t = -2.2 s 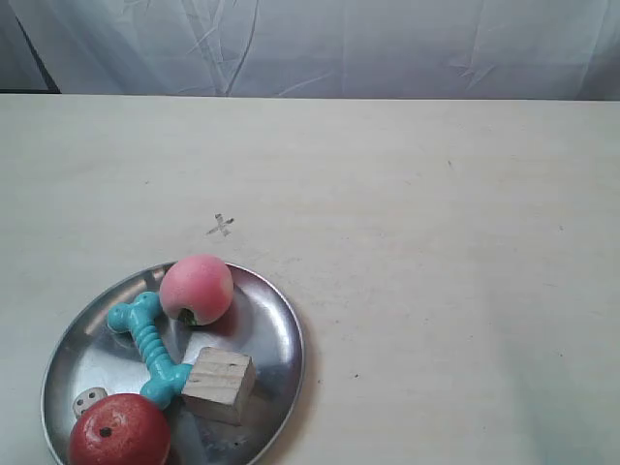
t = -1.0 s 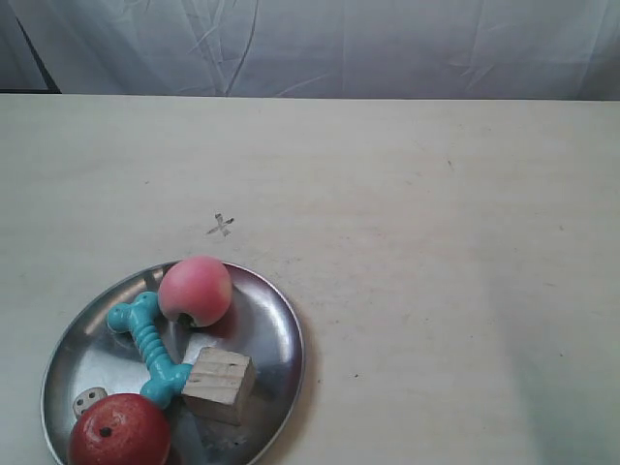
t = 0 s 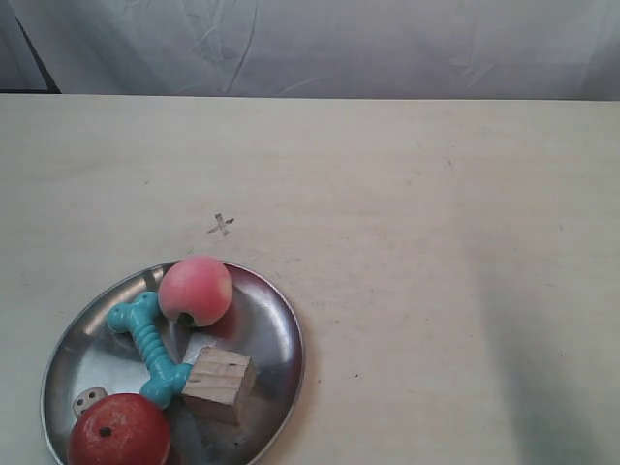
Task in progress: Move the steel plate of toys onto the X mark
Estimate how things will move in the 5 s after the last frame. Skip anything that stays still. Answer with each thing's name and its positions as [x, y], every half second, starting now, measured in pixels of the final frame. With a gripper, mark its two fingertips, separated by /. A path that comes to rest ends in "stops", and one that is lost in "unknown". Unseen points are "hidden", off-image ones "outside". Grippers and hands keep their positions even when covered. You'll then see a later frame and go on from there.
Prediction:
round steel plate of toys: [172, 368] [172, 368] [172, 368] [172, 368] [172, 368] [173, 368] [175, 364] [184, 331] [204, 256] [209, 243] [209, 246]
robot's left gripper: outside [16, 308]/[16, 308] outside [27, 376]/[42, 368] [26, 387]/[57, 370] [43, 382]/[73, 364] [54, 377]/[76, 363] [69, 350]/[77, 346] [120, 233]/[126, 230] [121, 243]/[135, 237] [119, 243]/[146, 233]
robot's right gripper: outside [442, 296]/[442, 296] [369, 315]/[369, 315] [357, 320]/[357, 320] [341, 357]/[372, 357] [308, 374]/[338, 382] [280, 383]/[297, 385] [284, 346]/[290, 347] [291, 240]/[293, 241] [298, 253]/[302, 255] [282, 257]/[309, 263]

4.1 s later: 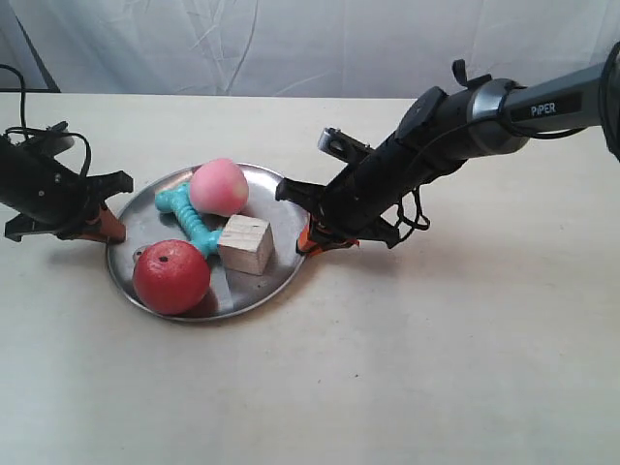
robot's left gripper: [125, 237]/[130, 235] [119, 245]/[141, 236] [118, 240]/[145, 229] [102, 179]/[126, 171] [21, 9]/[22, 9] outside outside outside outside outside outside
robot's right gripper: [294, 251]/[298, 253] [297, 254]/[302, 256] [283, 256]/[312, 261] [329, 232]/[346, 232] outside outside outside outside outside outside outside

